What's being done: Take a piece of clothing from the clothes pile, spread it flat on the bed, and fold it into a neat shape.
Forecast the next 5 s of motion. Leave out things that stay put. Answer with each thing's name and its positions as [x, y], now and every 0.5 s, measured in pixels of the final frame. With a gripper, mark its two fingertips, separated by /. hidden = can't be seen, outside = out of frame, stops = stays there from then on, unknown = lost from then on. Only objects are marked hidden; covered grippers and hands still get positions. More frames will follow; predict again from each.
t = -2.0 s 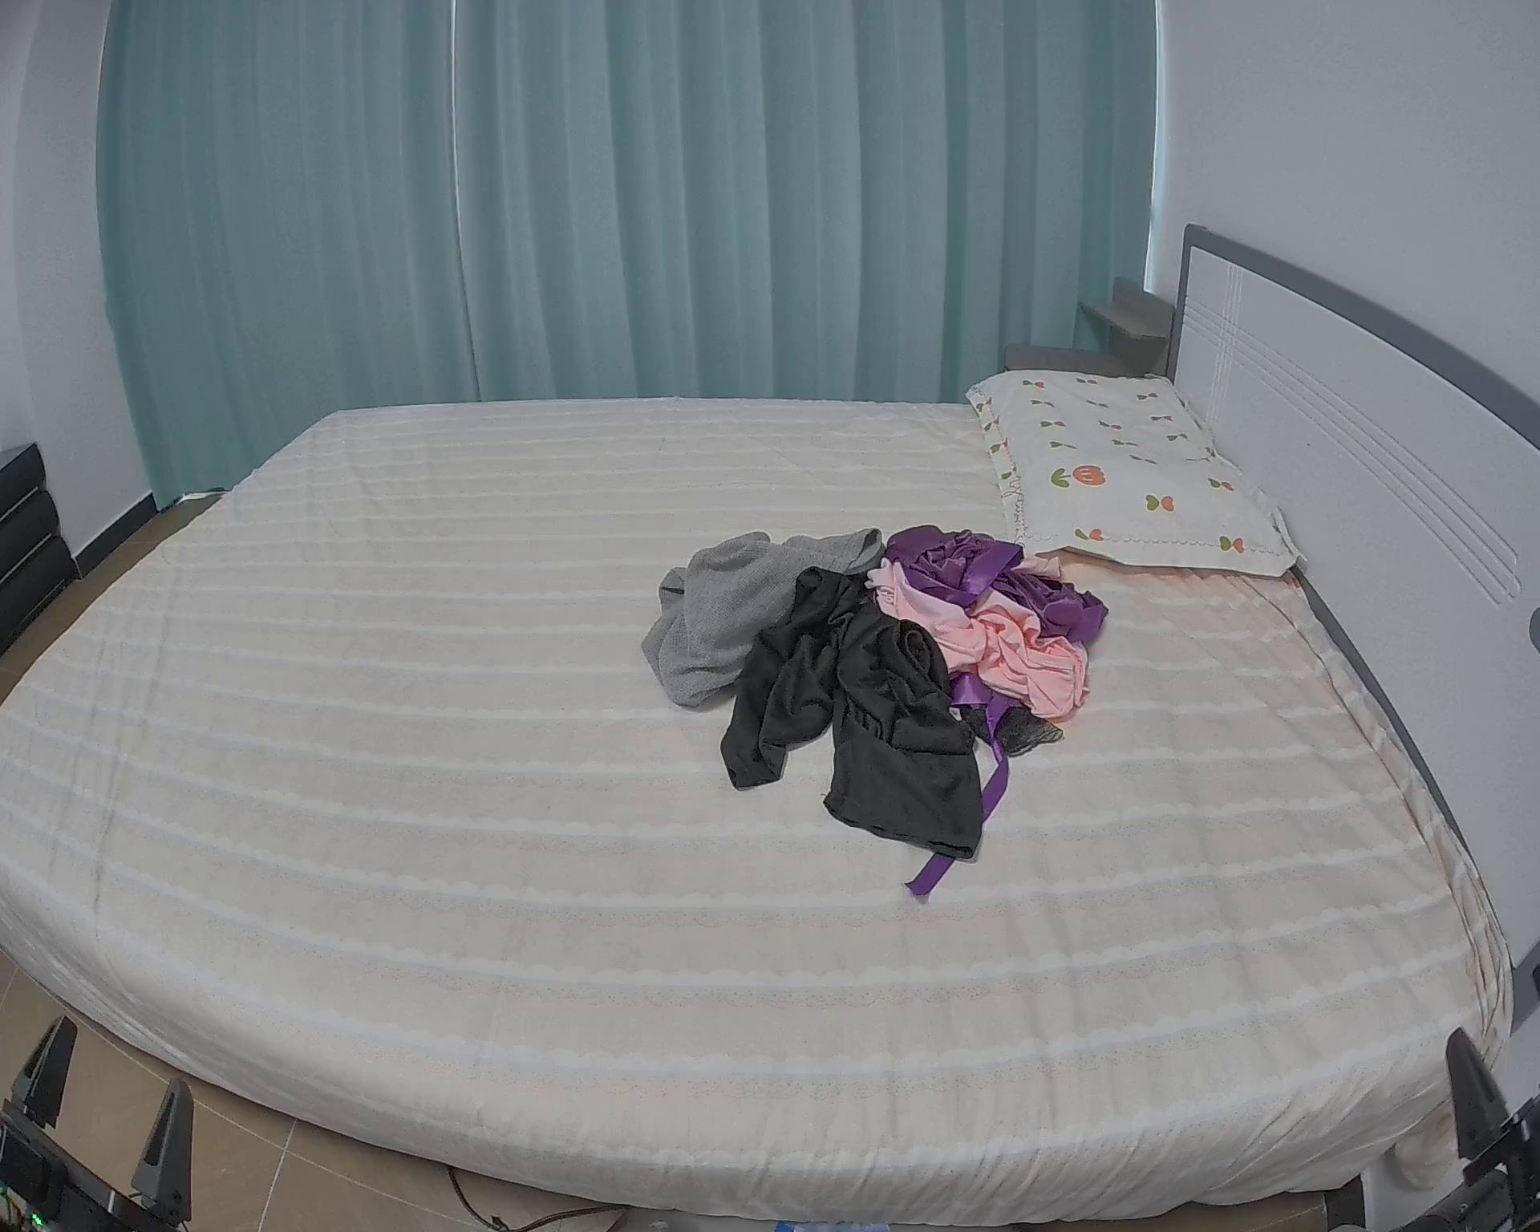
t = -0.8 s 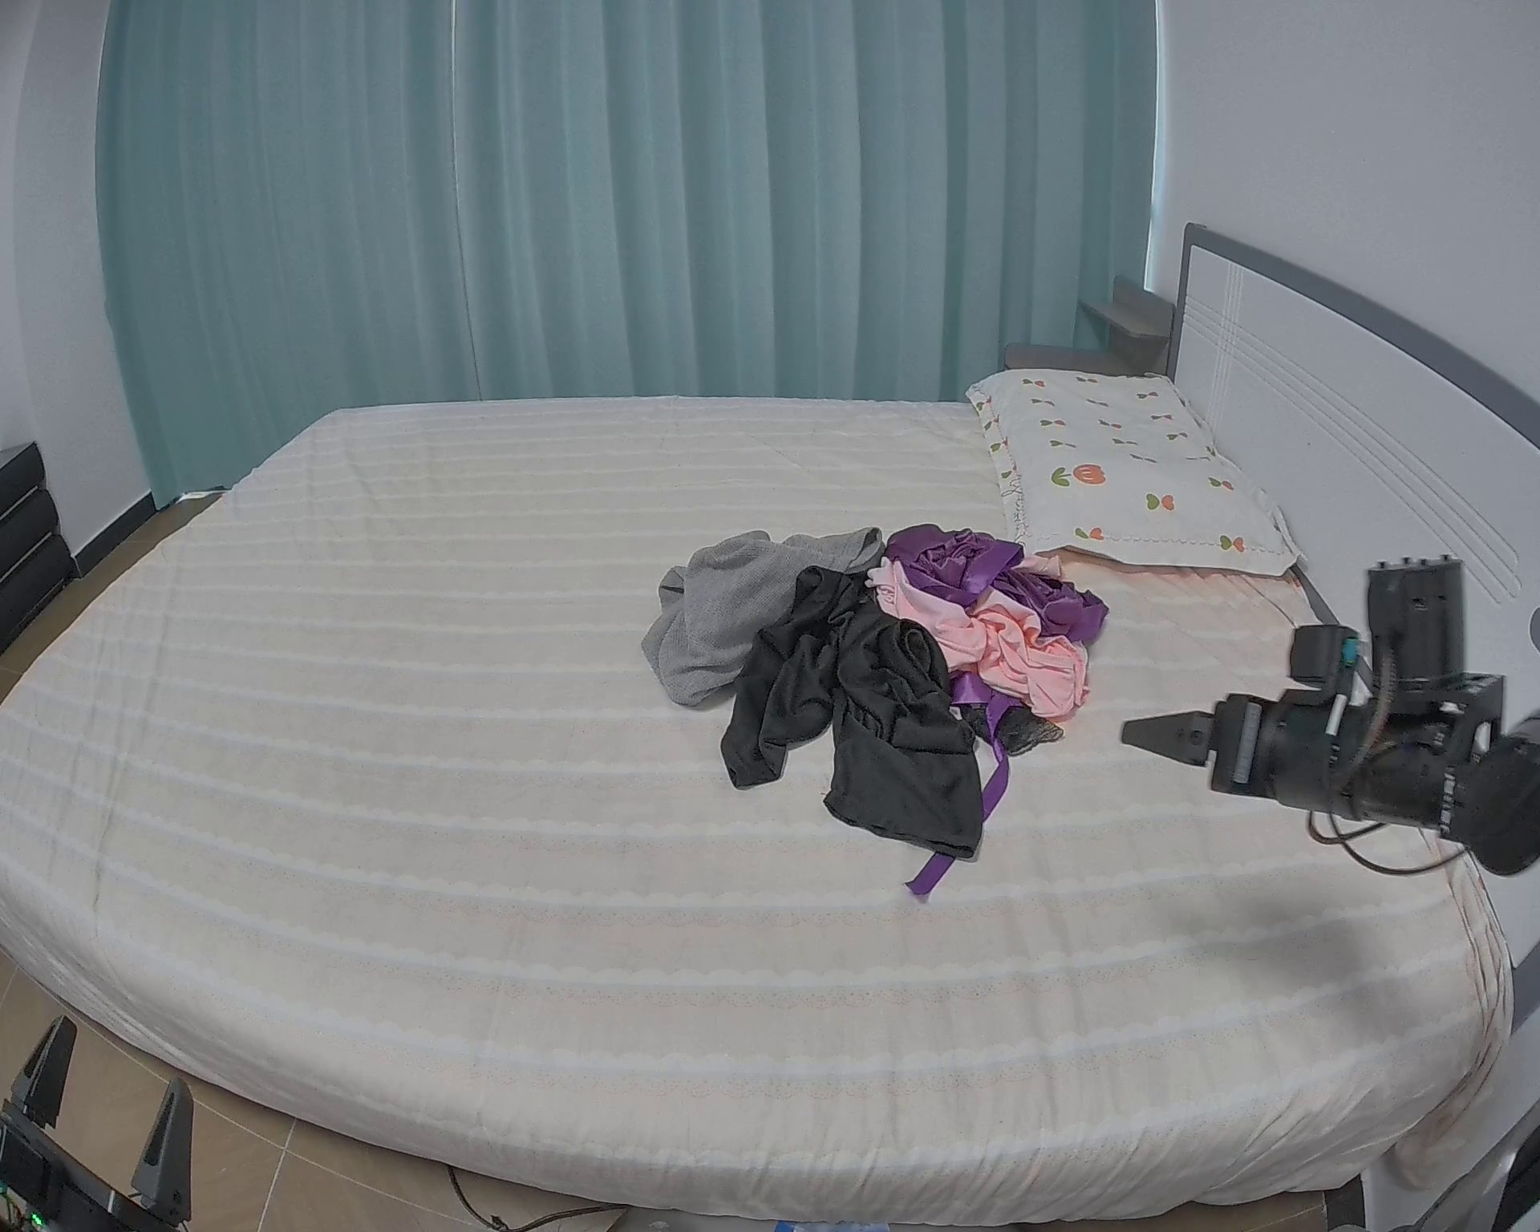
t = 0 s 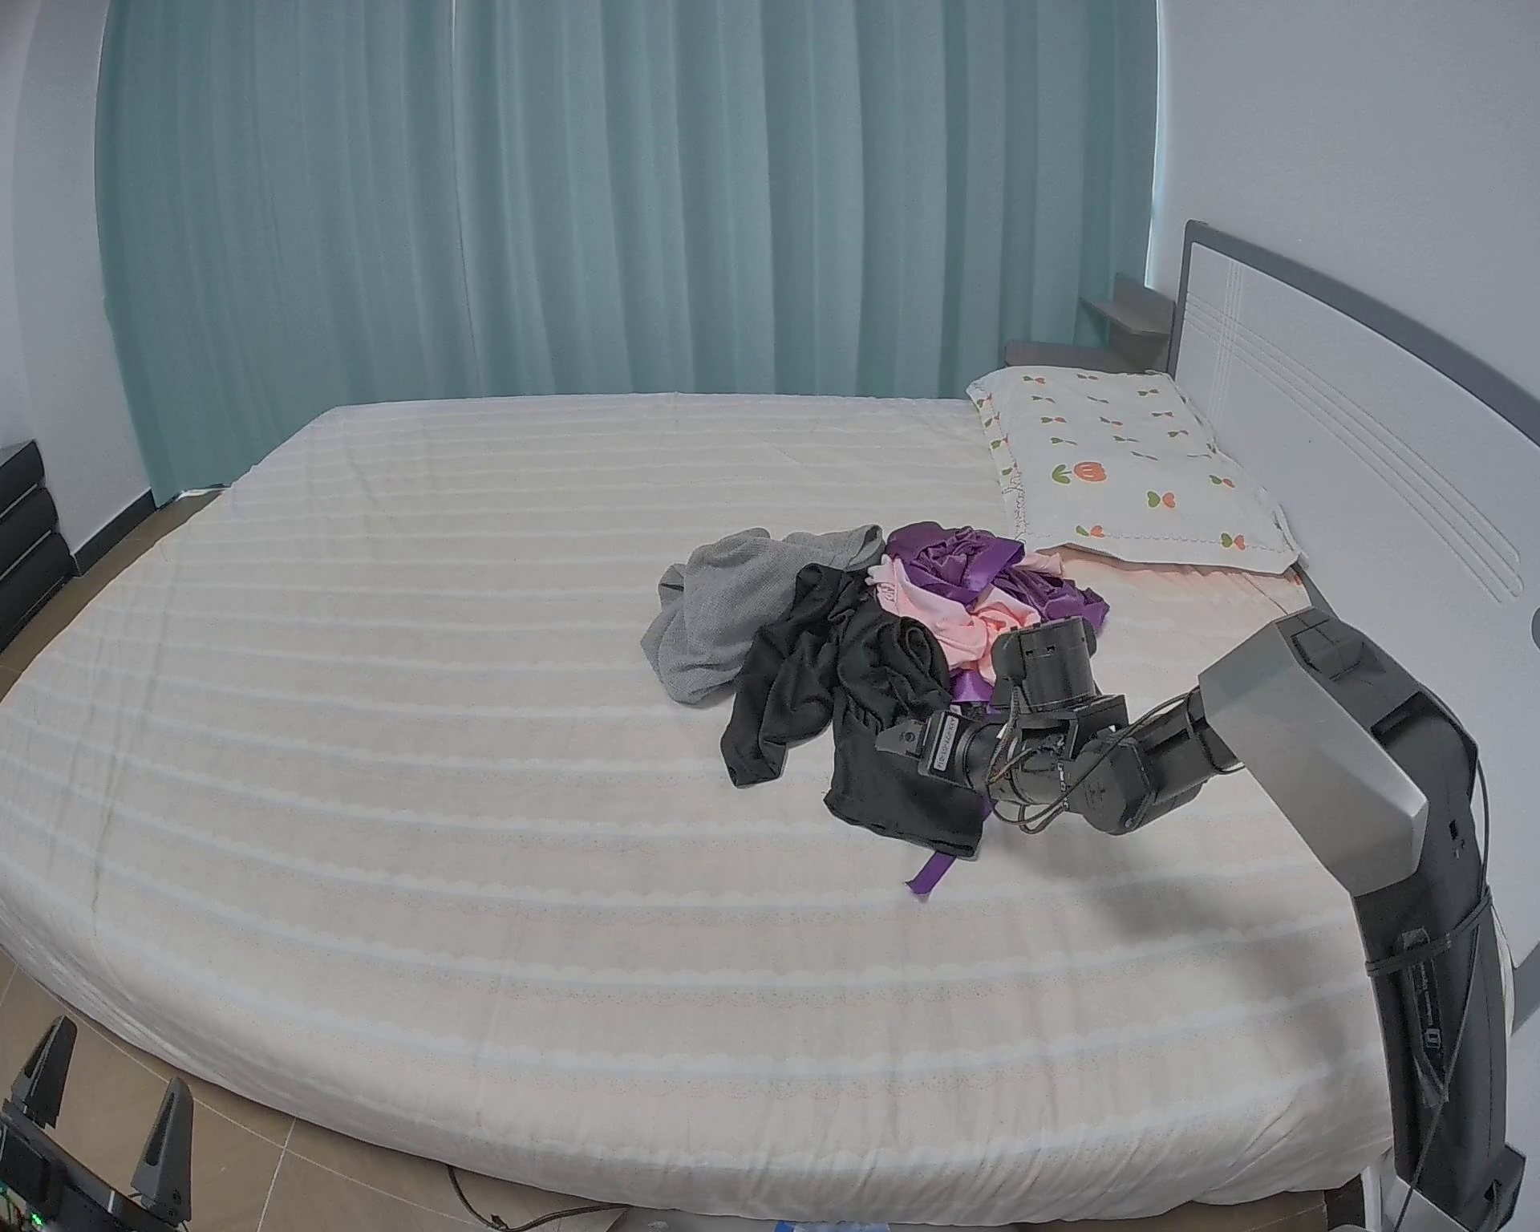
black T-shirt: [861, 707] [861, 707] [861, 707] [859, 705] [862, 714] [886, 723] [969, 703] [1013, 693] [1008, 695] [990, 690] [970, 671]
robot's left gripper: [75, 1024]/[183, 1084] [75, 1024]/[182, 1084] [75, 1024]/[182, 1084] [75, 1024]/[182, 1084] [75, 1024]/[182, 1084] [75, 1024]/[183, 1084] [75, 1024]/[183, 1084] [80, 1026]/[189, 1089] [29, 966]/[108, 1021] [213, 974]/[298, 1039] [412, 941]/[519, 979]
robot's right gripper: [885, 736]/[970, 766] [900, 731]/[982, 762] [896, 747]/[977, 777] [905, 772]/[919, 777] [906, 787]/[911, 789] [971, 757]/[976, 760] [1083, 546]/[1087, 552] [1145, 423]/[1147, 431] [1122, 428]/[1124, 436] [1090, 416]/[1094, 424] [1058, 376]/[1062, 384]

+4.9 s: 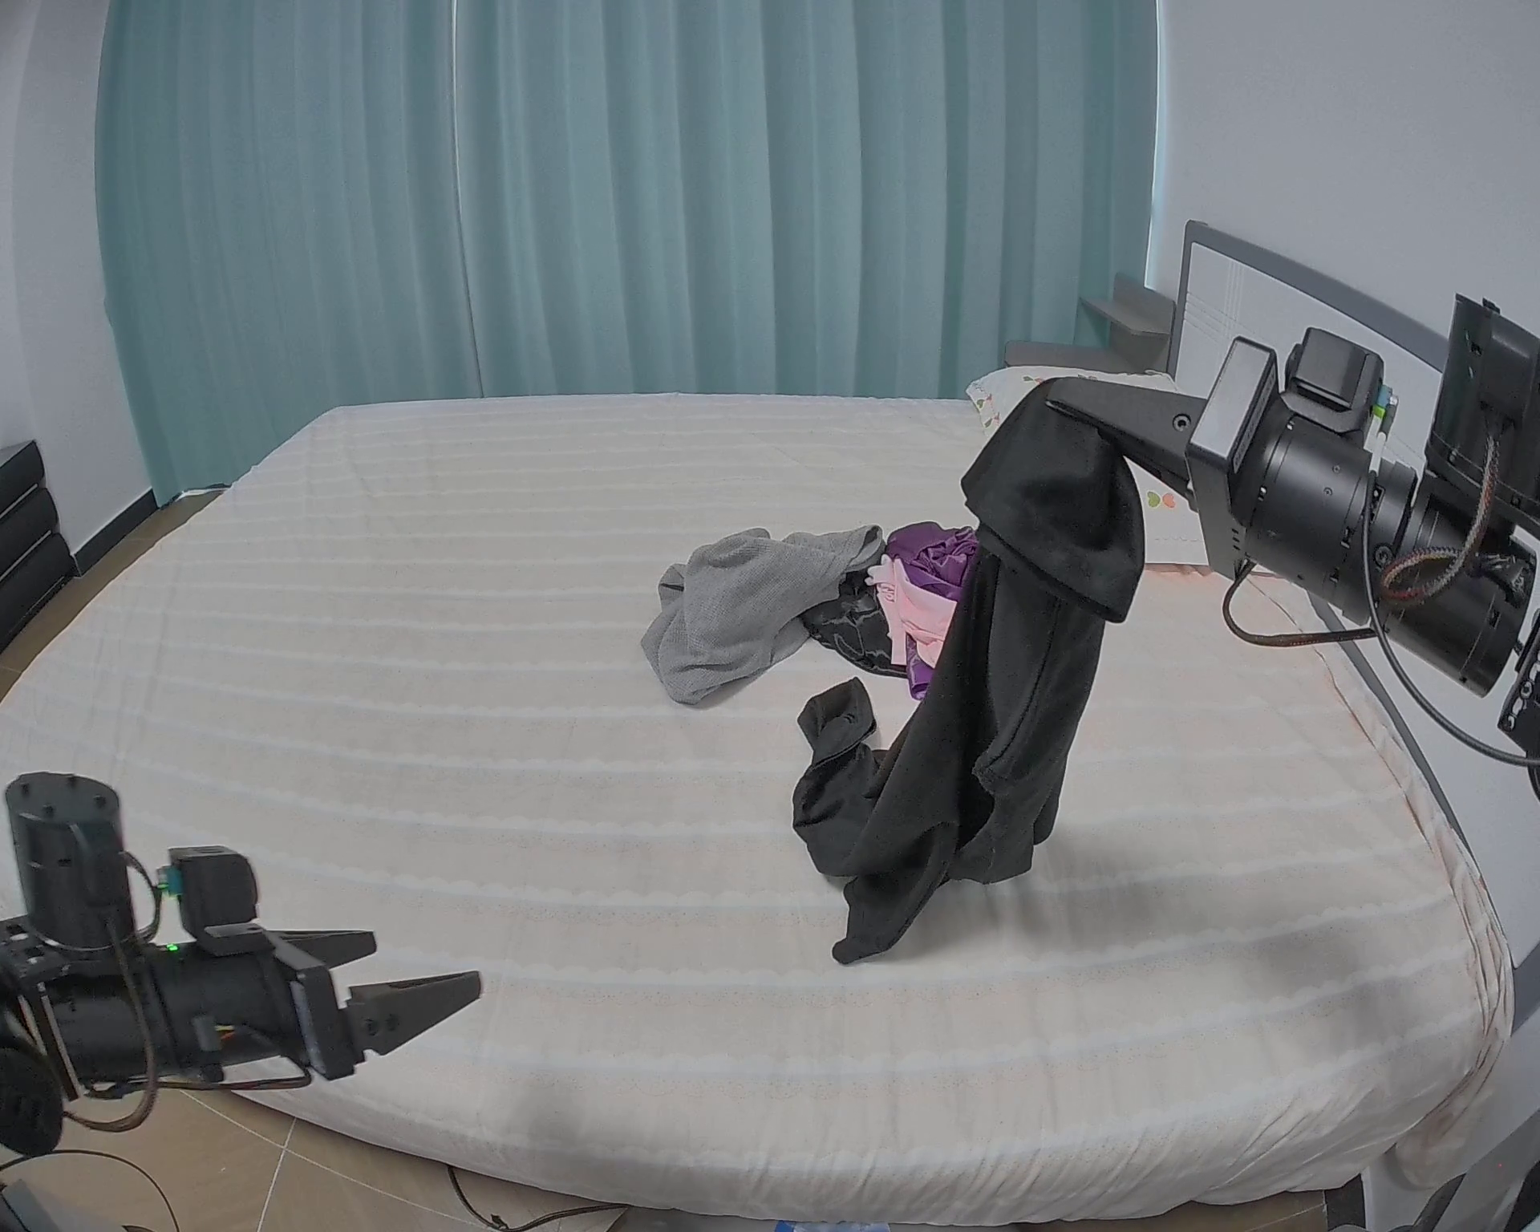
black T-shirt: [972, 674] [962, 659] [950, 657] [935, 633] [914, 614] [928, 674] [922, 751] [866, 688] [849, 837] [837, 836] [830, 829]
robot's left gripper: [369, 944]/[471, 986] [632, 960]/[748, 992] [788, 957]/[901, 980] [815, 944]/[921, 960] [805, 920]/[905, 931] [795, 924]/[802, 924] [666, 831]/[673, 829] [551, 583]/[556, 578] [633, 753]/[639, 748] [646, 843]/[652, 838] [646, 821]/[652, 816]
robot's right gripper: [1064, 385]/[1068, 393] [1042, 355]/[1047, 363] [1002, 357]/[1008, 364] [992, 337]/[997, 346] [966, 289]/[972, 299] [994, 318]/[1000, 327] [1001, 423]/[1007, 430] [1058, 448]/[1063, 454] [990, 697]/[995, 701] [968, 750]/[973, 753] [976, 749]/[981, 752]

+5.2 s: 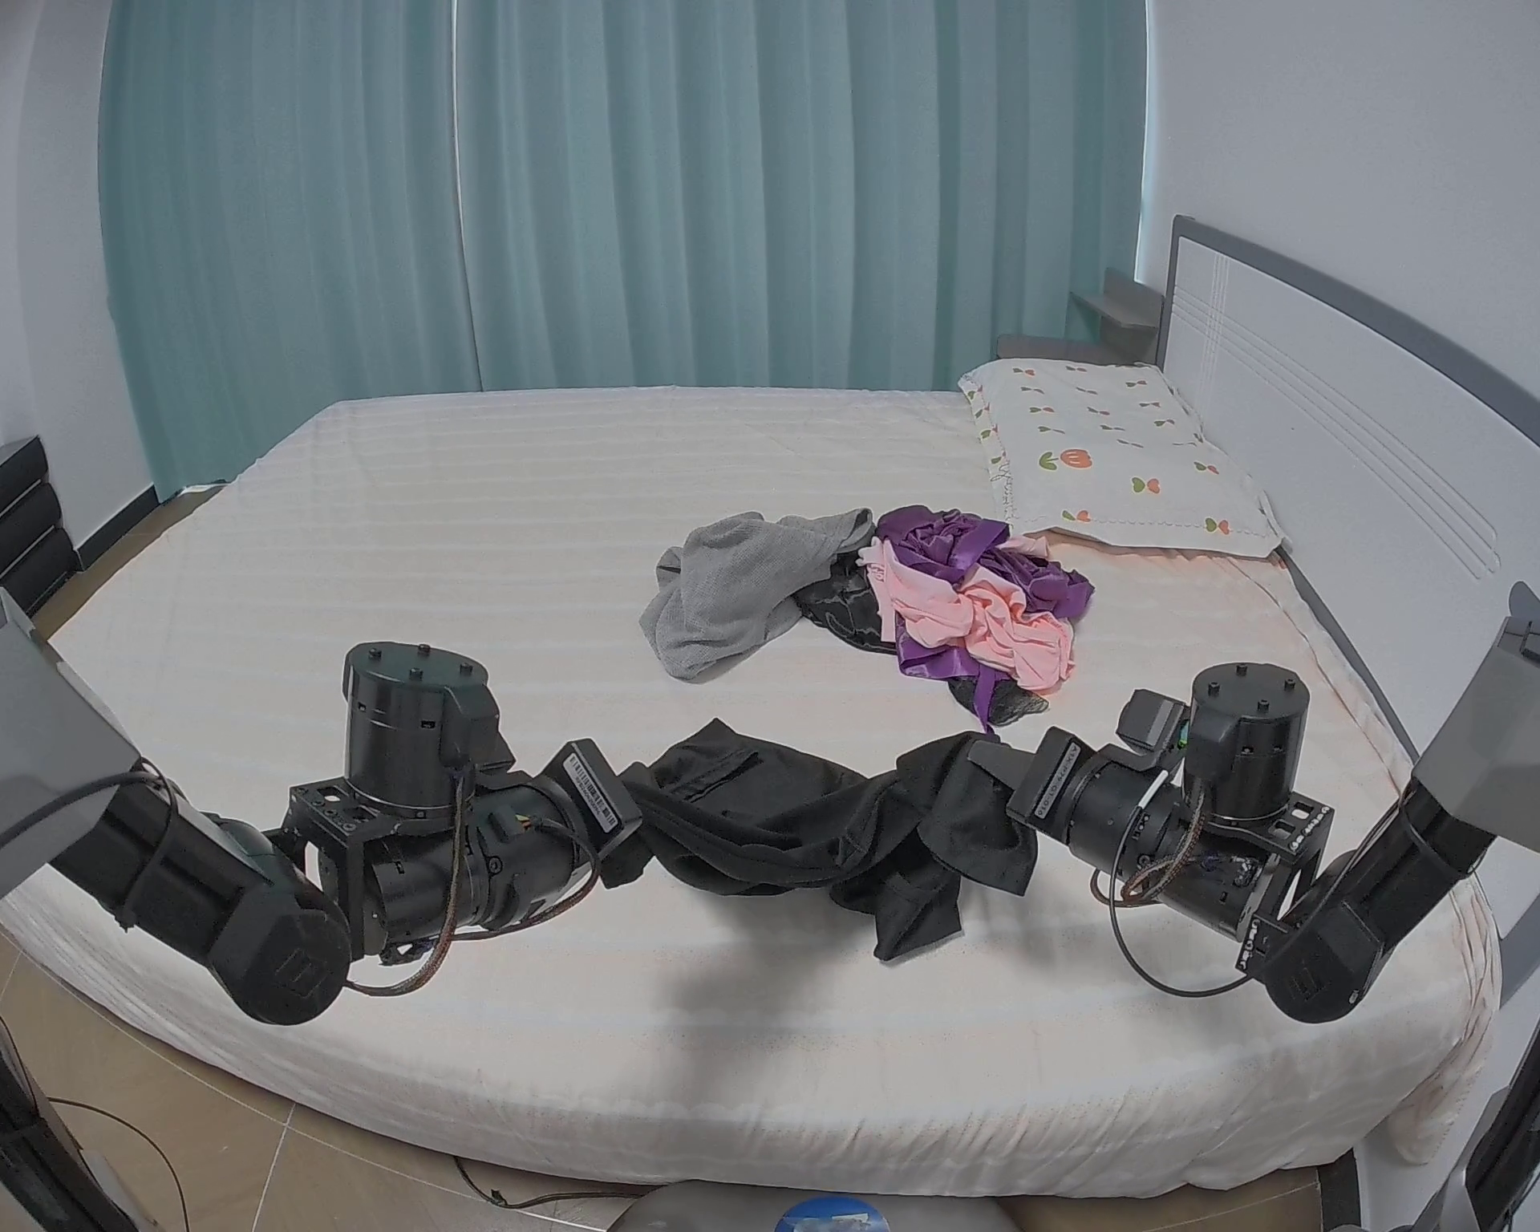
black T-shirt: [828, 825] [860, 827] [887, 832] [901, 836] [912, 838] [922, 839] [925, 837] [926, 833] [922, 817] [911, 786] [900, 754]
robot's left gripper: [641, 809]/[647, 804] [630, 788]/[636, 783] [626, 774]/[631, 768] [624, 771]/[629, 765] [622, 766]/[627, 760] [621, 767]/[627, 761] [612, 771]/[617, 765] [592, 800]/[598, 794] [519, 765]/[525, 759] [456, 489]/[461, 480] [565, 452]/[570, 445]
robot's right gripper: [978, 747]/[984, 750] [991, 729]/[996, 732] [996, 716]/[1001, 720] [994, 714]/[999, 718] [994, 712]/[999, 716] [1000, 710]/[1005, 714] [1004, 706]/[1009, 710] [1055, 713]/[1060, 717] [1196, 631]/[1199, 636] [1354, 265]/[1356, 273] [1201, 318]/[1205, 325]

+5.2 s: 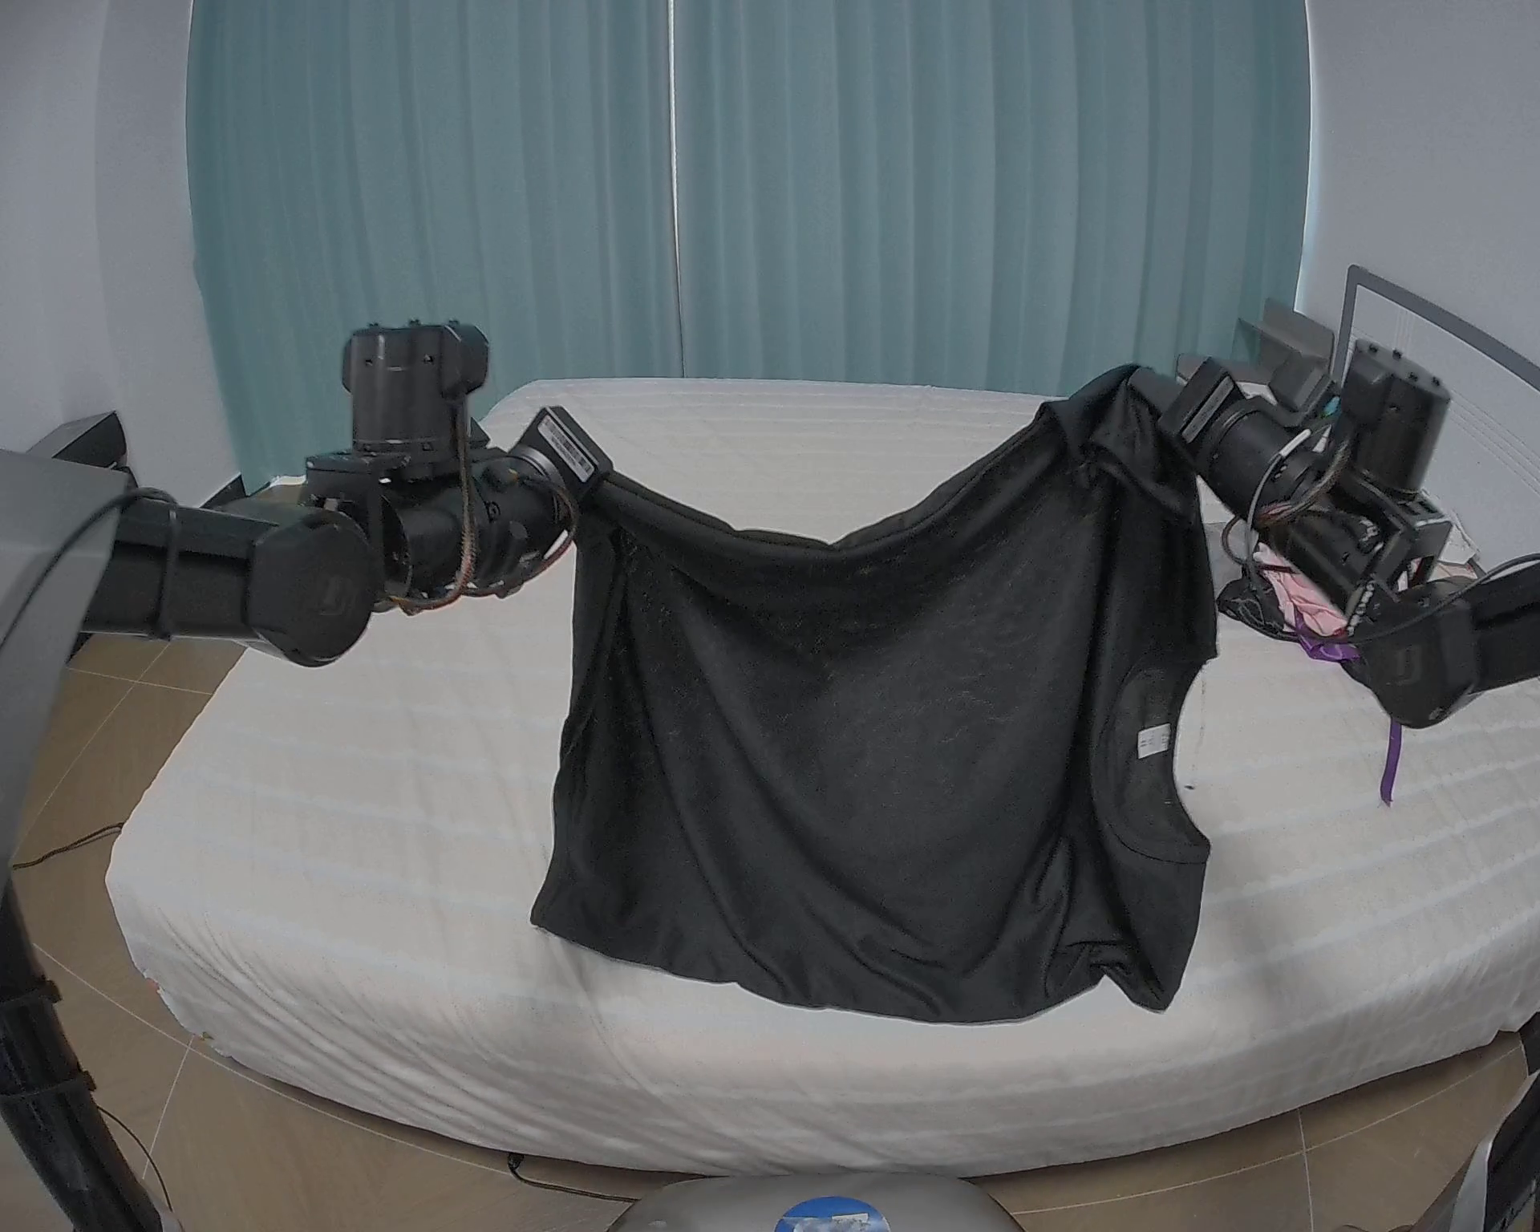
black T-shirt: [895, 741] [881, 803] [867, 866] [860, 892] [859, 893] [859, 893] [860, 891] [861, 889] [861, 888] [861, 887] [861, 868]
robot's left gripper: [599, 496]/[604, 490] [634, 634]/[639, 629] [591, 760]/[660, 695] [522, 759]/[571, 673] [521, 838]/[573, 751] [512, 831]/[553, 737] [505, 841]/[545, 746] [506, 844]/[547, 749] [506, 847]/[548, 753] [508, 868]/[550, 774] [507, 919]/[553, 825]
robot's right gripper: [1139, 381]/[1143, 387] [1064, 557]/[1069, 561] [1014, 662]/[1086, 704] [1068, 627]/[1121, 690] [1017, 686]/[1072, 749] [959, 685]/[1019, 748] [981, 708]/[985, 712] [1010, 624]/[1013, 627] [997, 630]/[1053, 685] [1035, 712]/[1095, 770] [1093, 780]/[1142, 845]

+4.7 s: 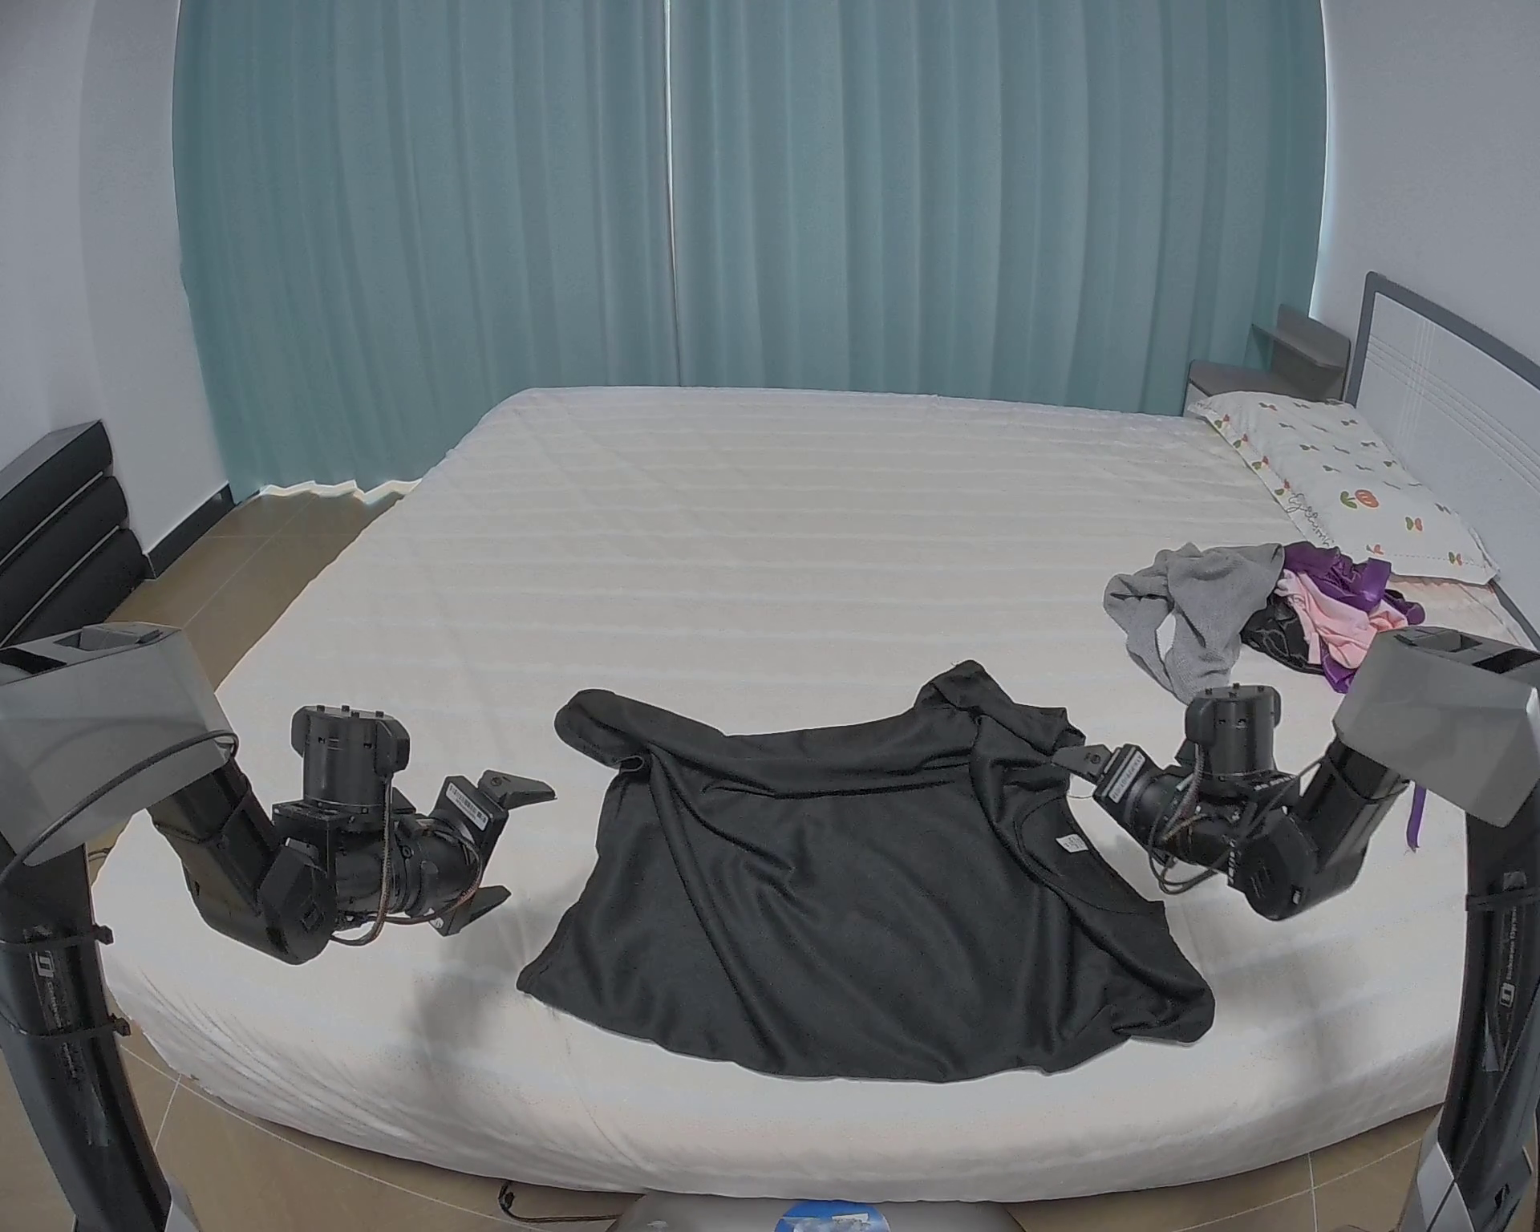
black T-shirt: [861, 886] [861, 857] [833, 859] [830, 843] [828, 833] [828, 833] [827, 833] [825, 832] [826, 829] [830, 822] [823, 807]
robot's left gripper: [507, 891]/[551, 797] [515, 929]/[563, 835] [517, 928]/[566, 833] [500, 947]/[552, 855] [477, 938]/[543, 861] [497, 933]/[567, 870] [509, 917]/[513, 914] [484, 919]/[489, 916] [476, 918]/[481, 915] [462, 922]/[466, 919] [457, 908]/[462, 905]
robot's right gripper: [1061, 755]/[1121, 815] [1103, 783]/[1151, 850] [1109, 796]/[1158, 860] [1100, 824]/[1155, 883] [1094, 834]/[1150, 891] [1087, 845]/[1146, 897] [1083, 884]/[1150, 926] [1065, 851]/[1137, 894] [1104, 856]/[1107, 858] [1146, 768]/[1149, 771] [1135, 714]/[1138, 718]

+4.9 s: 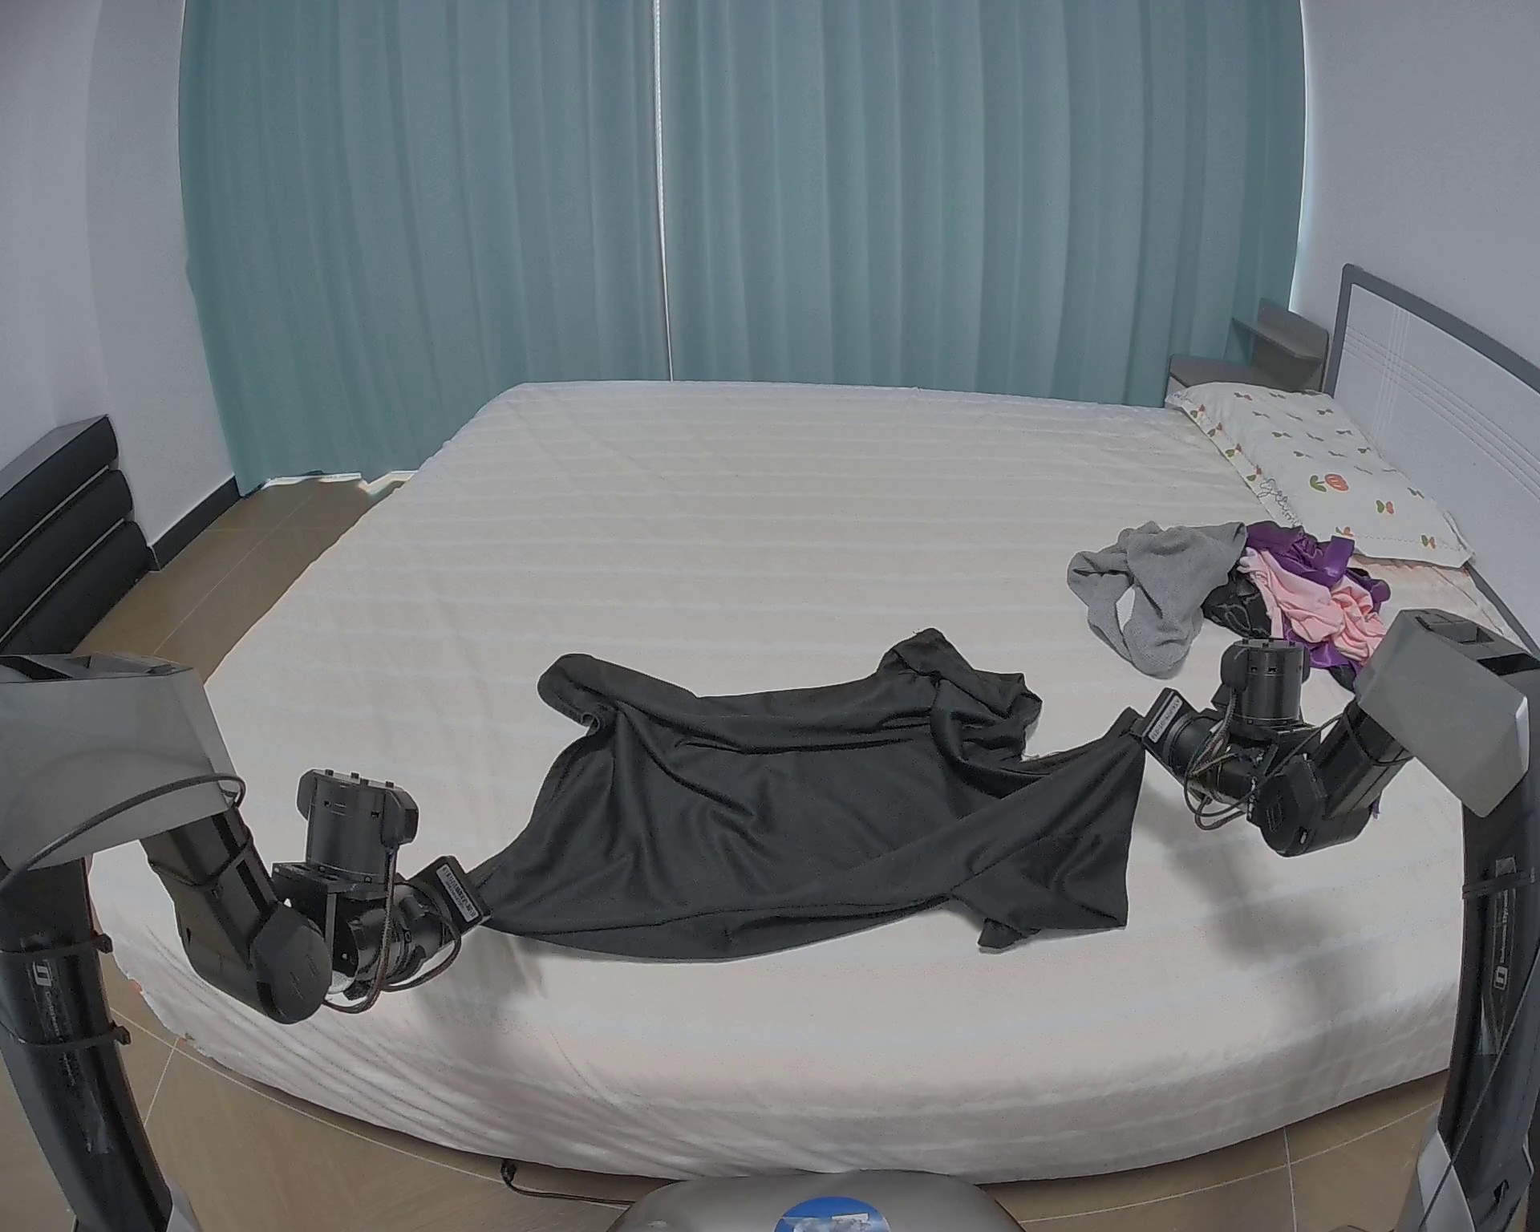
black T-shirt: [825, 808] [813, 799] [813, 799] [812, 799] [812, 799] [811, 805] [811, 834] [809, 865] [811, 888] stops
robot's left gripper: [458, 912]/[462, 909] [458, 903]/[462, 899] [458, 908]/[463, 905] [455, 908]/[460, 905] [455, 907]/[459, 904] [439, 900]/[444, 897] [407, 934]/[412, 931] [394, 997]/[399, 995] [413, 1038]/[418, 1036] stops
robot's right gripper: [1139, 724]/[1142, 727] [1104, 688]/[1107, 691] [1077, 706]/[1133, 758] [1087, 810]/[1145, 862] [1049, 841]/[1105, 885] [1102, 873]/[1105, 876] [1167, 916]/[1170, 919] [1188, 994]/[1192, 997] [1131, 1002]/[1186, 1026] [1098, 922]/[1164, 957] [1134, 962]/[1139, 964]

